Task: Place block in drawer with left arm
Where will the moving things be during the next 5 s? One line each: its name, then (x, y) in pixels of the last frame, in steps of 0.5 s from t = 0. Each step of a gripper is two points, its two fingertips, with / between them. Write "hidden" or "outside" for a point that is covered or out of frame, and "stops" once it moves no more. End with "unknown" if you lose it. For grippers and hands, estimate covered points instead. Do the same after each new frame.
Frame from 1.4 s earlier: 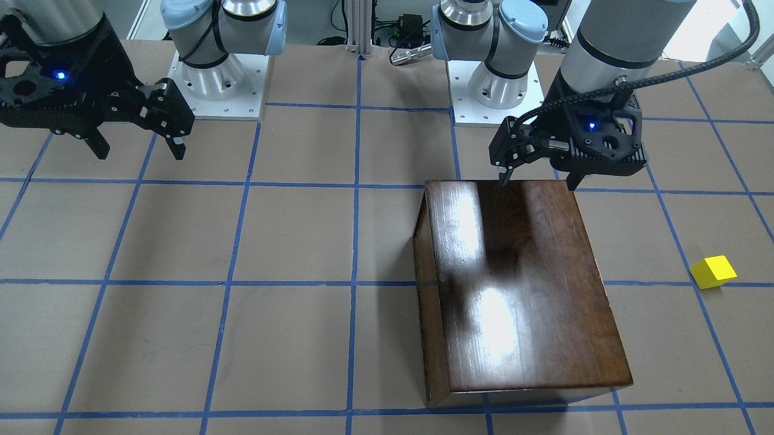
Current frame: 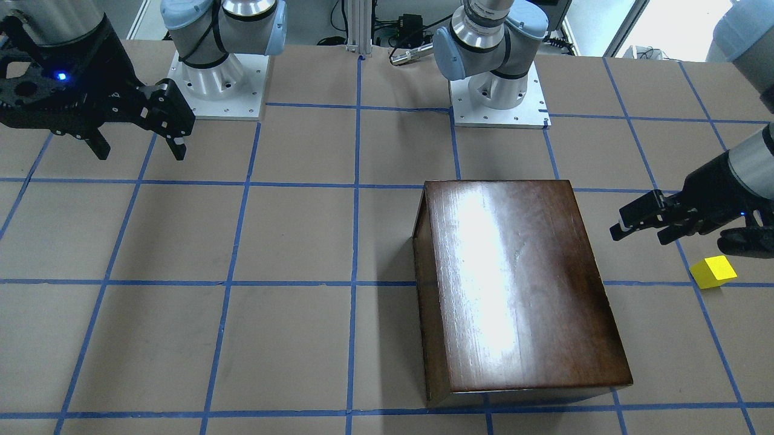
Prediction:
robot's left gripper: (656, 241)/(613, 236) (656, 272)/(617, 268) (640, 281)/(604, 276) (630, 285)/(596, 280) (626, 288)/(592, 282) (622, 289)/(589, 284) (618, 288)/(585, 283) (621, 288)/(587, 282) (623, 286)/(589, 281) (627, 286)/(592, 281) (634, 284)/(598, 280)

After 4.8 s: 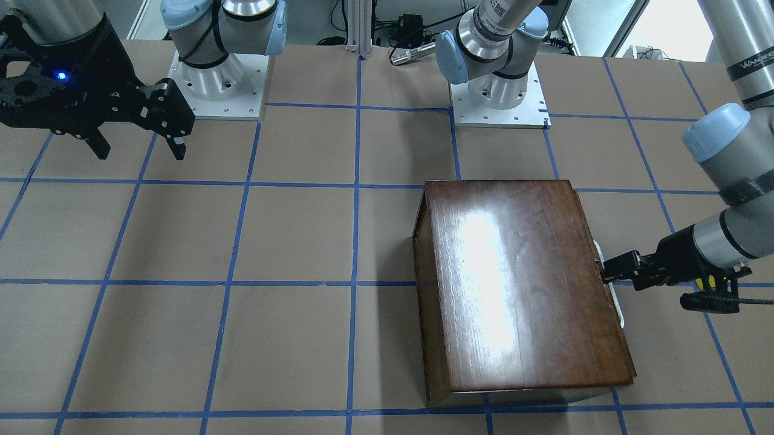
wooden drawer with pale interior: (527, 288) (535, 288) (542, 288) (549, 288) (560, 288) (572, 288) (584, 288) (588, 288) stops
robot's left gripper: (631, 285)/(596, 281) (638, 283)/(601, 279) (642, 282)/(605, 279) (650, 280)/(614, 277) (662, 279)/(627, 275) (671, 277)/(636, 273) (689, 275)/(654, 272) (693, 276)/(658, 273) (698, 278)/(662, 274) (723, 272)/(685, 268) (762, 261)/(719, 249)

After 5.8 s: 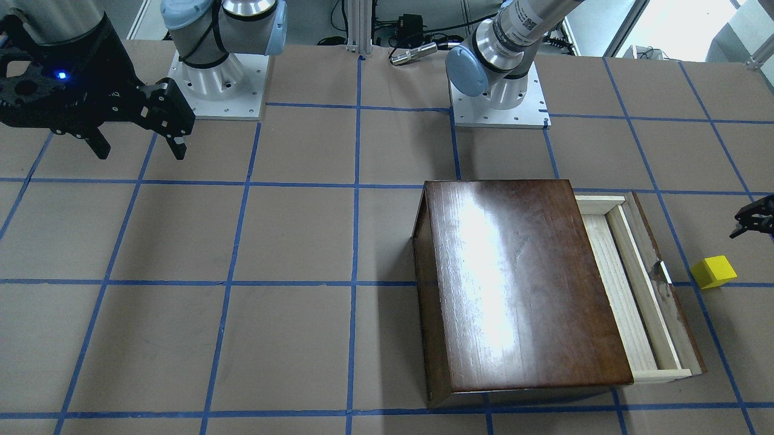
yellow block: (712, 272) (712, 272) (712, 272) (712, 272) (712, 272) (712, 272) (711, 272) (716, 271) (721, 270) (739, 266) (766, 259)
robot's left gripper: outside/(733, 236) (751, 279)/(721, 241) (741, 283)/(716, 245) (731, 285)/(708, 247) (724, 289)/(703, 251) (720, 290)/(699, 253) (717, 290)/(700, 256) (712, 285)/(701, 263) (714, 285)/(703, 263) (742, 280)/(729, 258) outside/(760, 250)

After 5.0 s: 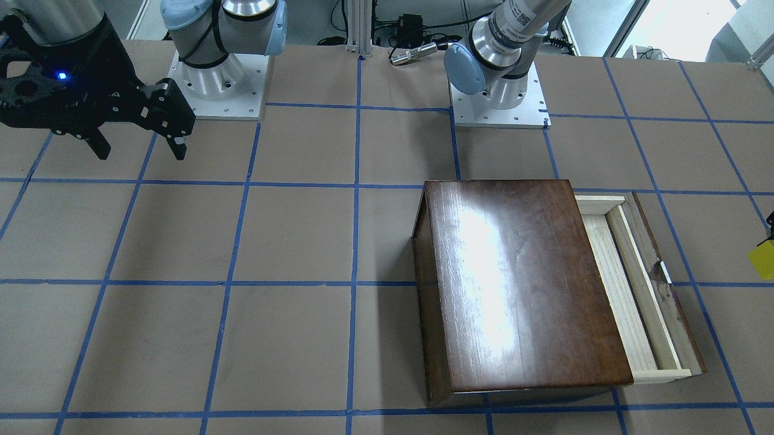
yellow block: (769, 259) (722, 272) (681, 281) (655, 277) (630, 274) (622, 272) (617, 272) (617, 278) stops
robot's left gripper: outside/(760, 250) (744, 286)/(728, 257) (680, 302)/(665, 272) (637, 295)/(626, 266) (632, 292)/(623, 263) (623, 288)/(615, 260) (616, 289)/(608, 261) (614, 294)/(604, 265) (620, 299)/(607, 262) (638, 290)/(617, 252) (629, 254)/(595, 220)

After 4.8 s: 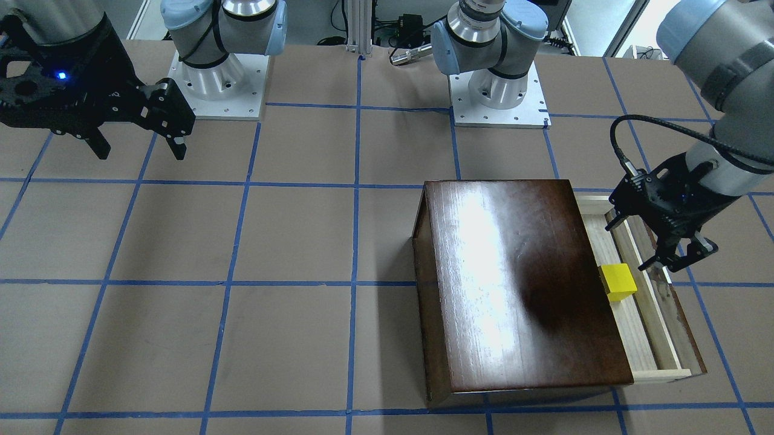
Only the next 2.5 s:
robot's left gripper: (638, 267)/(608, 231) (607, 232)/(564, 202) (574, 212)/(522, 197) (552, 196)/(498, 194) (556, 187)/(503, 190) (558, 186)/(504, 189)

